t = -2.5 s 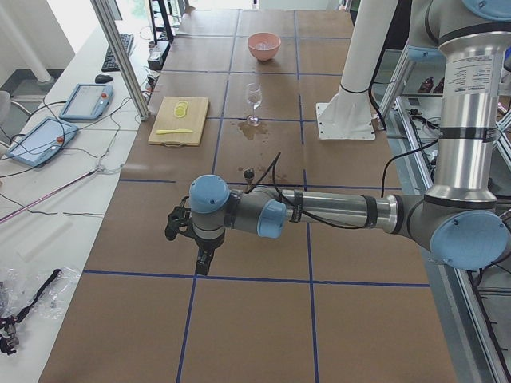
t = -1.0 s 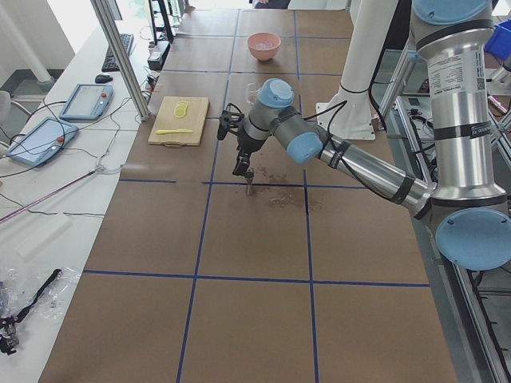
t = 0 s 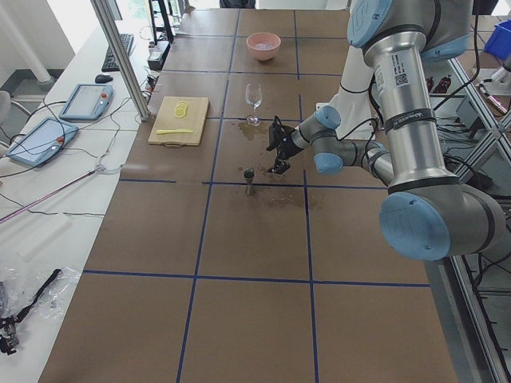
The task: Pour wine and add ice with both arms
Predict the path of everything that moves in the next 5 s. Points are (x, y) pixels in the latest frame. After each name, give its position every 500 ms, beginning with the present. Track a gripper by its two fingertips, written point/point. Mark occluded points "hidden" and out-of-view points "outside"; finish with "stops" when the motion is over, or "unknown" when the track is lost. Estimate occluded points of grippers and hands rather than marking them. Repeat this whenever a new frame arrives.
steel jigger: (249, 181) (249, 181) (249, 181) (249, 181) (249, 181) (249, 181) (248, 180) (248, 180) (244, 168) (240, 147) (236, 126)
robot's left gripper: (268, 171)/(268, 152) (269, 180)/(268, 162) (259, 189)/(258, 172) (252, 192)/(251, 177) (249, 187)/(248, 175) (248, 189)/(248, 177) (247, 188)/(247, 179) (246, 185)/(245, 181) (242, 175)/(241, 170) (238, 152)/(238, 148) (229, 125)/(229, 122)
robot's right gripper: (248, 6)/(248, 2) (245, 10)/(247, 6) (247, 16)/(249, 11) stops

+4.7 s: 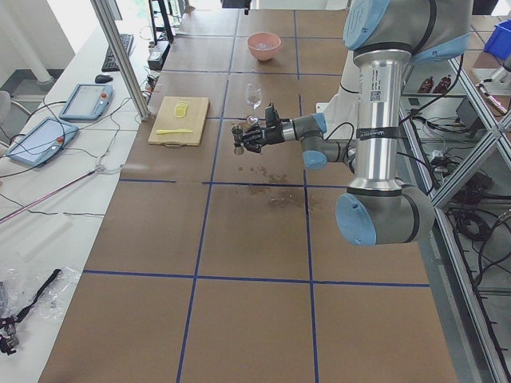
steel jigger: (238, 140) (235, 119) (233, 100) (236, 95) (240, 90) (246, 91) (253, 93) stops
robot's left gripper: (235, 145)/(235, 141) (228, 117)/(228, 114) (229, 105)/(230, 102) (231, 99)/(232, 96) (237, 94)/(238, 92) (244, 94)/(246, 93) (249, 96)/(250, 95) (249, 95)/(251, 95) (247, 94)/(249, 94) stops
robot's right gripper: (248, 17)/(250, 12) (247, 17)/(249, 13) (248, 21)/(250, 15) (254, 31)/(255, 24) (262, 37)/(263, 30) (264, 39)/(265, 32) stops

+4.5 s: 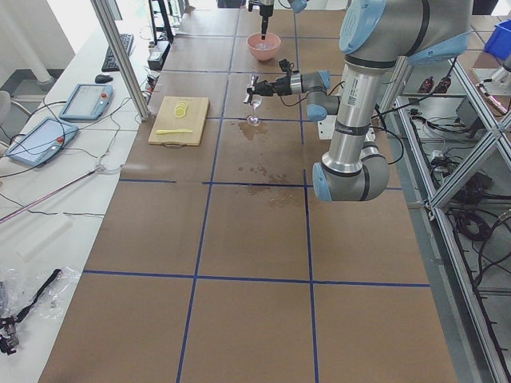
steel jigger: (251, 89) (251, 89) (251, 89) (251, 89) (251, 88) (251, 86) (250, 87) (248, 92) (246, 99) (245, 103) (244, 107)
robot's left gripper: (247, 92)/(249, 93) (246, 90)/(248, 92) (246, 89)/(247, 92) (248, 90)/(249, 93) (249, 89)/(250, 92) (248, 87)/(249, 90) (247, 85)/(248, 88) (244, 94)/(245, 96) (241, 101)/(242, 103) (241, 104)/(242, 106) (241, 107)/(241, 109)
robot's right gripper: (264, 42)/(265, 35) (264, 42)/(265, 36) (264, 43)/(265, 36) (264, 43)/(265, 36) (264, 43)/(265, 36) (264, 43)/(265, 36) (264, 44)/(264, 37) (264, 46)/(264, 38) (263, 49)/(263, 41) (265, 50)/(264, 43) (265, 50)/(265, 47)

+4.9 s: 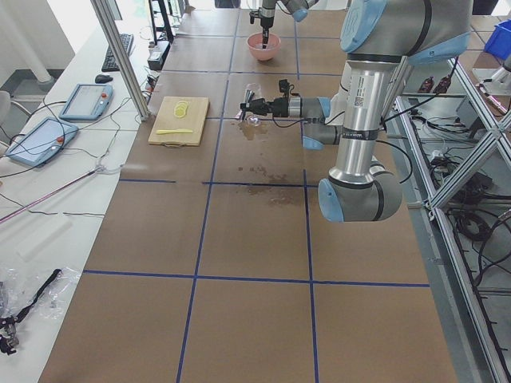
steel jigger: (244, 106) (246, 112) (248, 118) (249, 127) (250, 142) (250, 155) (249, 165) (248, 174) (249, 177) (249, 181) (250, 182)
robot's left gripper: (241, 107)/(241, 109) (241, 107)/(241, 109) (242, 115)/(243, 116) (245, 127)/(247, 126) (247, 147)/(248, 145) (247, 160)/(247, 156) (245, 170)/(246, 167) (246, 179)/(246, 175) (246, 185)/(247, 181) stops
robot's right gripper: (265, 50)/(265, 47) (264, 49)/(264, 47) (261, 44)/(261, 42) (260, 41)/(260, 39) (260, 41)/(260, 39) (259, 40)/(259, 38) (259, 37)/(259, 35) (259, 33)/(259, 32) (256, 32)/(256, 31) stops

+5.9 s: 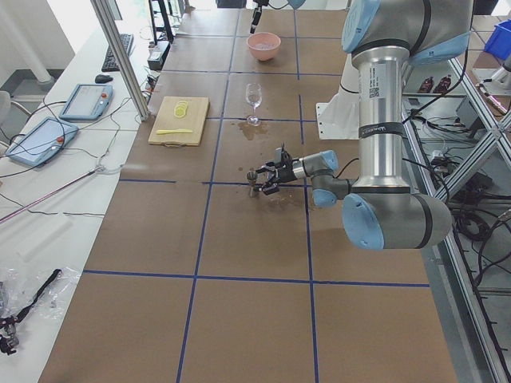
robot's left gripper: (254, 189)/(256, 173) (263, 191)/(266, 175) (282, 186)/(285, 170) (287, 184)/(290, 167) (285, 180)/(288, 163) (283, 177)/(286, 159) (282, 177)/(285, 159) (281, 177)/(284, 159) (269, 179)/(275, 161) (246, 171)/(254, 154) (212, 176)/(225, 161)
robot's right gripper: (252, 35)/(252, 35) (251, 38)/(251, 38) (247, 44)/(247, 44) (249, 65)/(249, 64) (254, 82)/(254, 81) (257, 86)/(256, 85) (257, 85)/(257, 84) (256, 82)/(255, 78) (250, 71)/(250, 64) (240, 55)/(238, 46) (235, 39)/(230, 30)

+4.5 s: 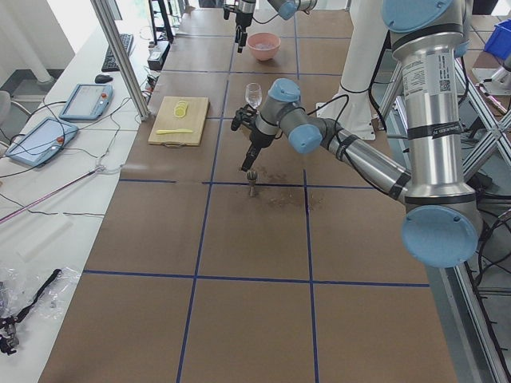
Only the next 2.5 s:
robot's left gripper: (243, 170)/(252, 154) (210, 179)/(223, 163) (191, 218)/(206, 197) (202, 249)/(213, 224) (215, 269)/(224, 241) (221, 283)/(228, 254)
robot's right gripper: (240, 53)/(238, 44) (234, 38)/(230, 29) (238, 23)/(234, 15) (246, 10)/(243, 4) (254, 3)/outside (255, 1)/outside

